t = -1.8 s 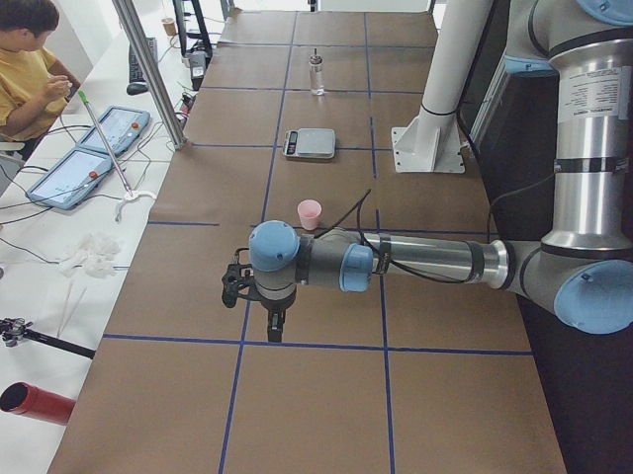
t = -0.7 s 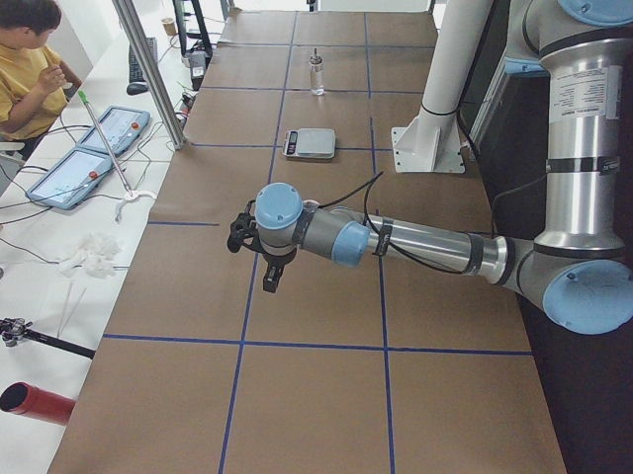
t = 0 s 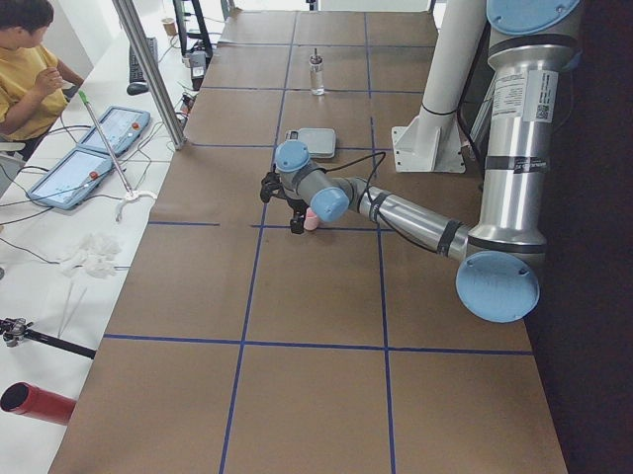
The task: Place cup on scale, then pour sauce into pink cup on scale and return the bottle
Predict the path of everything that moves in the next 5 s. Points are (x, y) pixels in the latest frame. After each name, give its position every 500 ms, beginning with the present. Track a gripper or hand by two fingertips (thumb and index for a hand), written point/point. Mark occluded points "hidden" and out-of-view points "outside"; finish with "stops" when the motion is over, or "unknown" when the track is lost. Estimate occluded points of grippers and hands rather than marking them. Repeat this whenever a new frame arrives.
pink cup: (310, 214) (310, 214) (310, 214) (310, 214) (310, 193) (311, 146) (312, 127) (313, 130) (312, 131) hidden hidden
hand on the left: (55, 70)/(62, 78) (54, 71)/(61, 79) (55, 64)/(64, 69) (57, 57)/(66, 57) (58, 56)/(67, 55) (59, 61)/(67, 63) stops
robot's left gripper: (300, 231)/(308, 206) (303, 225)/(309, 203) (306, 226)/(310, 206) (309, 225)/(312, 213) (309, 210)/(309, 210) (307, 144)/(307, 143) (315, 128)/(315, 128) (316, 132)/(316, 131) (316, 133)/(315, 130) (306, 131)/(306, 122) (270, 168)/(275, 158)

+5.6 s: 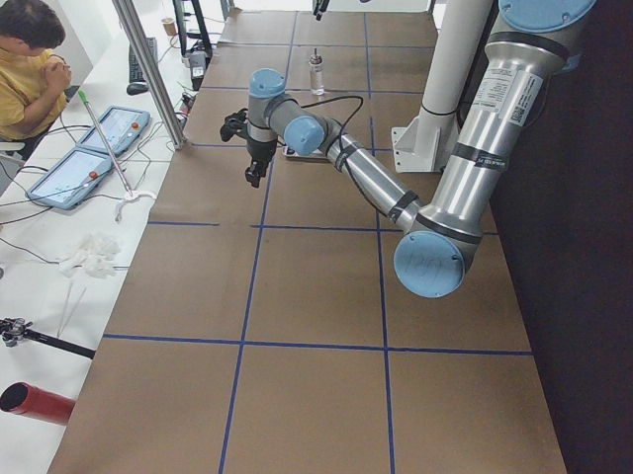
hand on the left: (58, 64)/(66, 66) (58, 66)/(66, 68) (57, 67)/(65, 70) (56, 68)/(64, 71) (55, 68)/(63, 71) (55, 65)/(63, 67) (54, 63)/(62, 65) (54, 63)/(62, 65) (47, 60)/(53, 61) (30, 51)/(32, 50) (14, 43)/(10, 39)
hand on the right: (50, 61)/(44, 66) (49, 62)/(42, 67) (48, 63)/(41, 68) (47, 63)/(40, 69) (46, 63)/(39, 69) (46, 65)/(39, 72) (46, 66)/(39, 73) (46, 64)/(40, 70) (47, 64)/(42, 72) (47, 68)/(46, 79) (47, 71)/(49, 85)
robot's left gripper: (251, 193)/(258, 183) (242, 202)/(249, 192) (235, 210)/(244, 200) (226, 223)/(235, 213) (221, 232)/(231, 221) (219, 231)/(229, 220) (218, 230)/(228, 220) stops
robot's right gripper: (320, 23)/(318, 19) (324, 30)/(322, 25) (336, 45)/(332, 38) (340, 64)/(336, 54) (336, 75)/(334, 65) (329, 79)/(329, 68) (326, 80)/(326, 69) (324, 84)/(324, 73) (323, 84)/(323, 73) (320, 83)/(321, 71) (317, 86)/(318, 75)

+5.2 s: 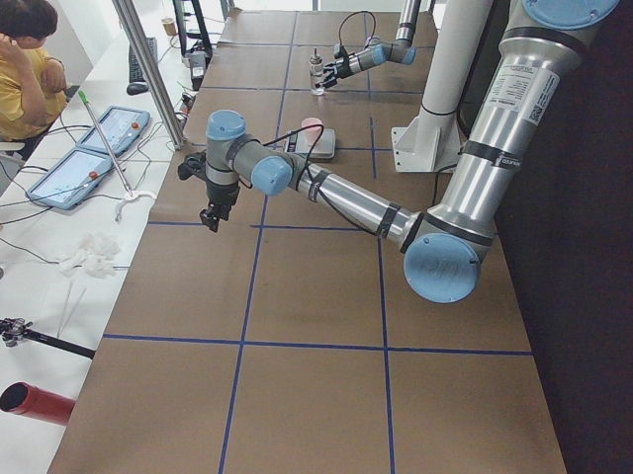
clear glass sauce bottle: (316, 75) (312, 74) (308, 72) (304, 74) (300, 82) (303, 86) (305, 90) (307, 94) stops
hand on the left: (8, 39)/(3, 36) (8, 40)/(3, 36) (8, 40)/(2, 36) (8, 40)/(2, 36) (8, 40)/(2, 36) (8, 40)/(2, 36) (8, 40)/(2, 36) (8, 42)/(2, 38) (15, 46)/(12, 43) (35, 54)/(37, 56) (55, 63)/(62, 69)
hand on the right: (47, 72)/(50, 88) (47, 72)/(51, 88) (47, 72)/(51, 88) (47, 72)/(51, 88) (47, 72)/(51, 88) (47, 72)/(51, 88) (47, 72)/(51, 88) (47, 72)/(51, 88) (49, 71)/(51, 85) (52, 68)/(51, 77) (55, 65)/(51, 70)
robot's right gripper: (316, 86)/(318, 75) (314, 84)/(315, 76) (306, 80)/(307, 72) (302, 86)/(302, 76) (298, 95)/(299, 83) (302, 99)/(301, 85) stops

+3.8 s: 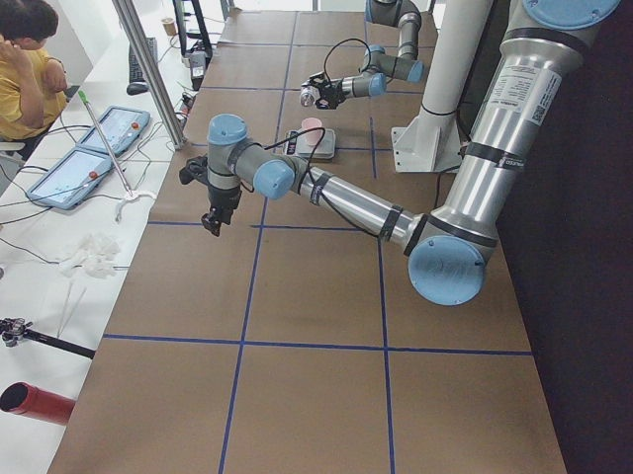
clear glass sauce bottle: (308, 96) (307, 95) (306, 95) (305, 94) (304, 92) (303, 87) (302, 81) (304, 80) (306, 79) (306, 74) (306, 73)
hand on the left: (8, 42)/(2, 39) (28, 51)/(27, 51) (47, 60)/(53, 64) (62, 67)/(72, 74) (64, 70)/(75, 78) (63, 73)/(74, 81) (63, 76)/(73, 84) (65, 78)/(74, 85) (68, 80)/(78, 84) (67, 81)/(77, 85) (62, 79)/(71, 84)
hand on the right: (47, 72)/(51, 88) (51, 69)/(51, 80) (54, 66)/(51, 73) (57, 64)/(50, 67) (57, 65)/(50, 69) (57, 67)/(50, 71) (57, 69)/(50, 74) stops
robot's right gripper: (307, 101)/(303, 87) (307, 101)/(302, 87) (306, 100)/(301, 87) (305, 97)/(299, 86) (303, 95)/(298, 83) (301, 90)/(296, 80) (300, 84)/(295, 72) (302, 85)/(299, 70) (306, 93)/(305, 79) (303, 85)/(304, 75) (303, 83)/(306, 75)

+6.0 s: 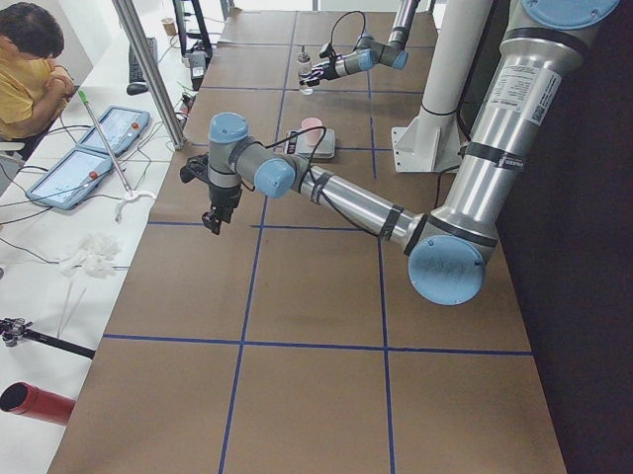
hand on the left: (60, 80)/(67, 86) (54, 82)/(61, 87) (49, 83)/(56, 86) (46, 81)/(52, 82) (48, 75)/(55, 79) (51, 69)/(58, 76) (57, 74)/(64, 83) (67, 98)/(73, 109) stops
hand on the right: (53, 73)/(48, 81) (47, 74)/(44, 83) (43, 73)/(39, 83) (41, 70)/(35, 79) (48, 66)/(48, 75) (54, 63)/(62, 71) (76, 53)/(88, 58) (124, 33)/(133, 30) (132, 36)/(141, 34) (140, 39)/(150, 39) (132, 48)/(141, 50)
robot's left gripper: (216, 233)/(226, 222) (216, 232)/(226, 222) (216, 232)/(226, 222) (216, 232)/(226, 222) (216, 232)/(226, 221) (216, 231)/(226, 221) (216, 233)/(226, 222) (216, 233)/(227, 222) (218, 238)/(229, 227) (222, 250)/(233, 238) (218, 254)/(229, 240)
robot's right gripper: (301, 83)/(305, 76) (303, 83)/(307, 75) (305, 85)/(308, 77) (306, 86)/(310, 79) (307, 87)/(312, 76) (314, 87)/(318, 76) (326, 82)/(328, 71) (332, 74)/(333, 63) (319, 60)/(319, 49) (306, 35)/(305, 25) (305, 12)/(304, 4)

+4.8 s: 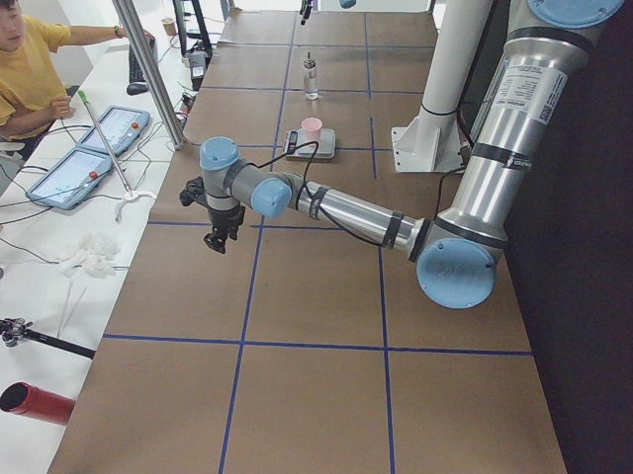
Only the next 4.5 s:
hand on the left: (68, 99)/(74, 109) (72, 95)/(79, 106) (76, 92)/(84, 104) stops
hand on the right: (144, 40)/(154, 41) (118, 57)/(127, 59) (91, 74)/(99, 76) (71, 86)/(79, 89) outside outside outside outside outside outside
robot's left gripper: (220, 253)/(231, 240) (216, 254)/(228, 241) (216, 259)/(230, 241) (217, 267)/(236, 242) (220, 271)/(237, 243) (219, 313)/(237, 281) (228, 330)/(244, 296) (231, 333)/(247, 300) (232, 328)/(247, 295) (233, 328)/(248, 294)
robot's right gripper: (303, 21)/(302, 12) (308, 7)/(306, 0) (308, 3)/outside (308, 1)/outside (310, 2)/outside (311, 3)/outside (310, 4)/outside (310, 9)/(310, 2) stops

